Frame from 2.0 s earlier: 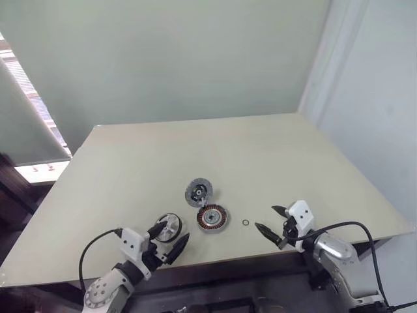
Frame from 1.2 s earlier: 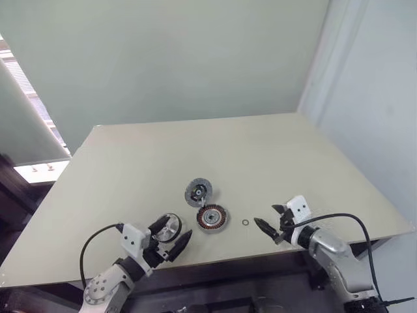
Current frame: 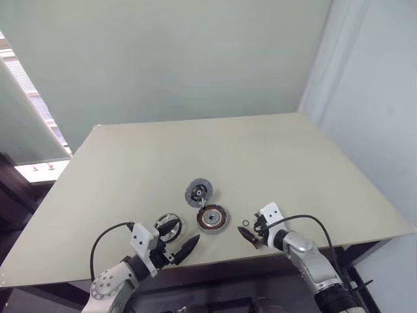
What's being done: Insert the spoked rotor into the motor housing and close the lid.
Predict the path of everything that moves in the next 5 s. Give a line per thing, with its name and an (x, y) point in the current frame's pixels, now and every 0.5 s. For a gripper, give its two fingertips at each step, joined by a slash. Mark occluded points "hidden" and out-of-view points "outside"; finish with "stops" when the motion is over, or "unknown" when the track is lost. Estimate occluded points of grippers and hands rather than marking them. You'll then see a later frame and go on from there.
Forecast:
small black ring: (246, 222) (245, 222) (245, 222) (232, 212) (216, 210) (212, 216) stops
right gripper: (237, 227)/(255, 215) (239, 225)/(251, 216) (242, 223)/(248, 218) (230, 212)/(234, 209) (213, 210)/(217, 207) (210, 217)/(214, 214) stops

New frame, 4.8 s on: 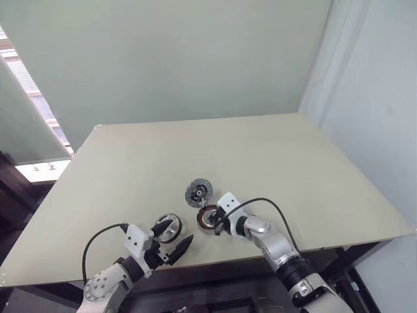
small black ring: (212, 217) (212, 217) (212, 217) (212, 217) (212, 217) (212, 217) (211, 216) (207, 210) (207, 205) (210, 207) (210, 208)
spoked metal rotor: (167, 228) (167, 228) (167, 228) (167, 228) (167, 228) (167, 228) (168, 226) (167, 219) (168, 213) (169, 216) (168, 217)
motor housing with copper coils: (212, 218) (212, 218) (212, 218) (212, 218) (212, 218) (212, 218) (212, 217) (208, 211) (207, 207) (210, 209) (210, 210)
round grey motor lid: (199, 192) (199, 192) (199, 192) (199, 192) (199, 192) (199, 192) (198, 191) (194, 186) (194, 182) (197, 184) (197, 184)
left gripper: (173, 220)/(194, 235) (173, 220)/(194, 235) (172, 221)/(193, 235) (172, 222)/(193, 236) (168, 230)/(188, 238) (168, 239)/(181, 238) (174, 231)/(178, 228) (170, 221)/(174, 218) (166, 213)/(170, 210) (165, 209)/(168, 204) (158, 209)/(161, 204)
right gripper: (210, 218)/(214, 215) (210, 218)/(214, 215) (210, 218)/(214, 214) (210, 218)/(214, 214) (209, 214)/(213, 210) (210, 210)/(215, 206) (215, 211)/(219, 208) (218, 212)/(222, 210) (219, 213)/(223, 211) stops

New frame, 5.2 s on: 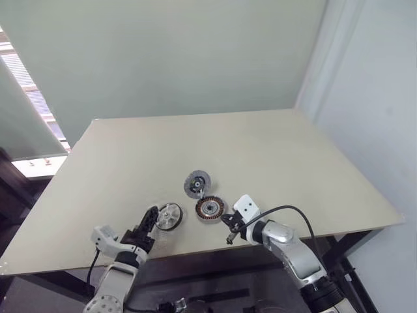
spoked metal rotor: (169, 217) (169, 217) (173, 215) (175, 211) (163, 204) (197, 200) (204, 202) (211, 204) (211, 206) stops
left gripper: (153, 211)/(156, 206) (165, 214)/(168, 210) (172, 213)/(175, 207) (173, 215)/(175, 212) (161, 211)/(164, 207) (194, 207)/(197, 204) (200, 208)/(203, 205) (207, 209)/(210, 205) (209, 210)/(212, 207) (207, 210)/(210, 207) (182, 210)/(195, 209)
right gripper: (220, 217)/(224, 215) (220, 219)/(223, 217) (222, 220)/(225, 217) (222, 220)/(225, 217) (223, 221)/(227, 218) (229, 222)/(233, 220) (230, 222)/(234, 219) stops

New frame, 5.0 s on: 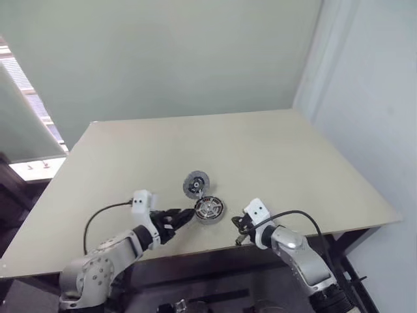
round grey motor lid: (197, 185) (197, 185) (195, 185) (194, 186) (195, 186) (199, 184) (217, 178) (224, 182) (220, 192) (217, 195) (222, 194)
left gripper: (182, 210)/(195, 209) (158, 203)/(175, 203) (158, 208)/(175, 208) (164, 213)/(181, 219) (170, 220)/(183, 227) (173, 225)/(175, 224) stops
right gripper: (231, 219)/(235, 217) (201, 200)/(205, 196) (212, 204)/(216, 199) (216, 218)/(219, 205) (214, 220)/(218, 201) (211, 221)/(216, 198) (213, 216)/(219, 194) (211, 217)/(218, 194) (199, 226)/(212, 204) (192, 225)/(208, 205) (194, 224)/(211, 203)

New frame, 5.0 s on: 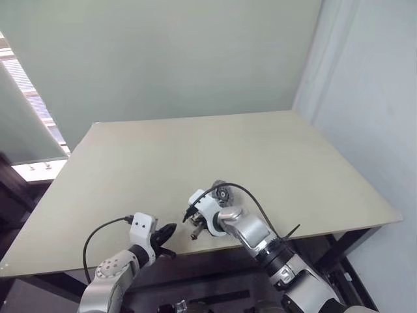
round grey motor lid: (222, 194) (224, 194) (220, 193) (220, 194) (212, 197) (201, 203) (201, 204) (200, 206) (200, 208) (200, 211) (201, 212)
right gripper: (194, 224)/(211, 203) (191, 224)/(212, 202) (183, 216)/(208, 188) (212, 177)/(219, 166) (223, 193)/(229, 185) (201, 207)/(211, 198) (199, 211)/(211, 200) (197, 212)/(209, 200) (196, 214)/(206, 203) (197, 217)/(201, 206) (198, 218)/(199, 208)

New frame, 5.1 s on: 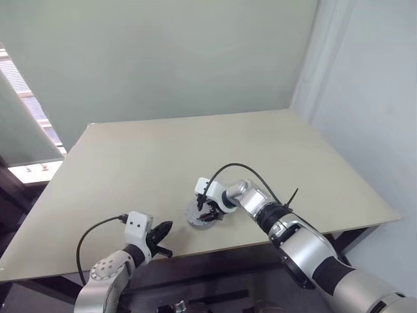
left gripper: (171, 222)/(173, 222) (173, 222)/(175, 221) (175, 221)/(177, 220) (176, 220)/(178, 219) (178, 220)/(180, 219) (183, 216)/(184, 216) (190, 211)/(192, 210) (194, 213)/(196, 212) stops
right gripper: (198, 218)/(199, 208) (199, 219)/(201, 209) (201, 219)/(202, 209) (200, 219)/(202, 208) (200, 218)/(201, 208) (201, 218)/(202, 207) (201, 218)/(203, 207) (202, 218)/(204, 208) (204, 218)/(207, 209) (205, 199)/(209, 196) (212, 199)/(227, 205)

